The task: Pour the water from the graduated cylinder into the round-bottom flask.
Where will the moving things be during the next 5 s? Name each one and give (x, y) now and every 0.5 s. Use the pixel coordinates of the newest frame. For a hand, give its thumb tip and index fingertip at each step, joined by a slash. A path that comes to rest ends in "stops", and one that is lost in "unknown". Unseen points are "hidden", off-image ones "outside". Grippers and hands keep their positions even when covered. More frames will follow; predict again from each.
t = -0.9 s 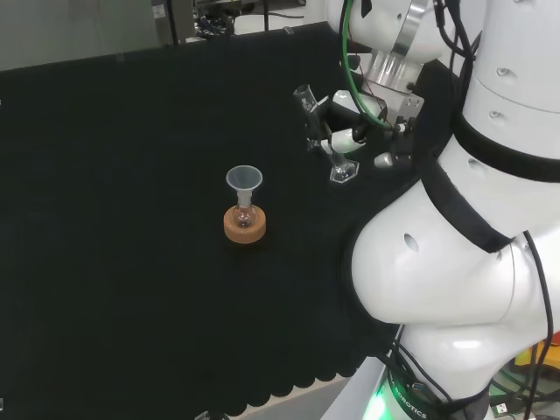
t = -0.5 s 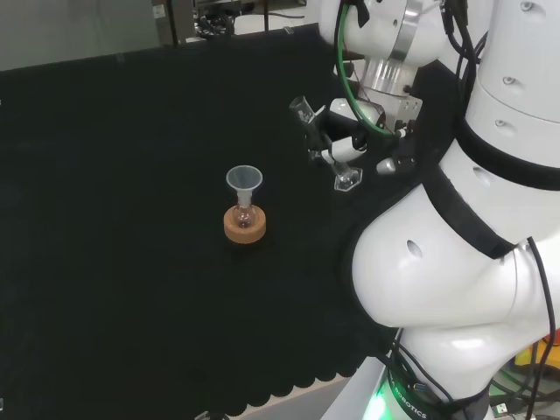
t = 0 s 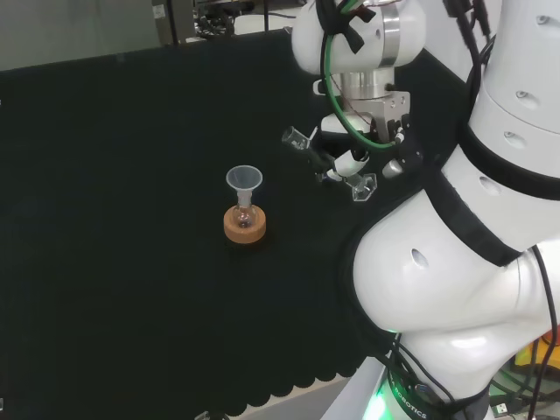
clear graduated cylinder: (326, 162) (320, 165) (314, 170) (309, 172) (307, 171) (306, 168) (307, 165) (310, 162) (309, 160) stops
black and white robot hand: (330, 174)/(312, 162) (325, 177)/(308, 166) (319, 181)/(302, 172) (314, 183)/(297, 175) (312, 182)/(296, 175) (312, 179)/(296, 173) (313, 177)/(297, 171) (315, 175)/(298, 169) (313, 173)/(296, 168) stops

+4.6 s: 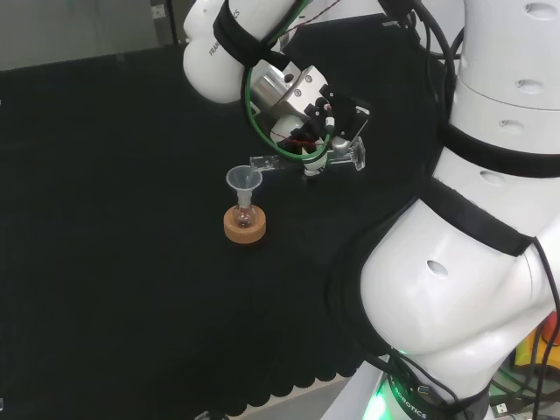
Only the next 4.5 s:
clear graduated cylinder: (305, 159) (306, 158) (307, 156) (307, 155) (306, 154) (305, 154) (303, 153) (301, 151) (304, 136) (312, 112)
black and white robot hand: (311, 172)/(294, 167) (311, 171)/(294, 166) (311, 170)/(294, 165) (311, 169)/(294, 164) (310, 169)/(293, 164) (309, 169)/(293, 163) (308, 168)/(291, 162) (306, 165)/(289, 159) (309, 150)/(292, 142) (316, 128)/(298, 116)

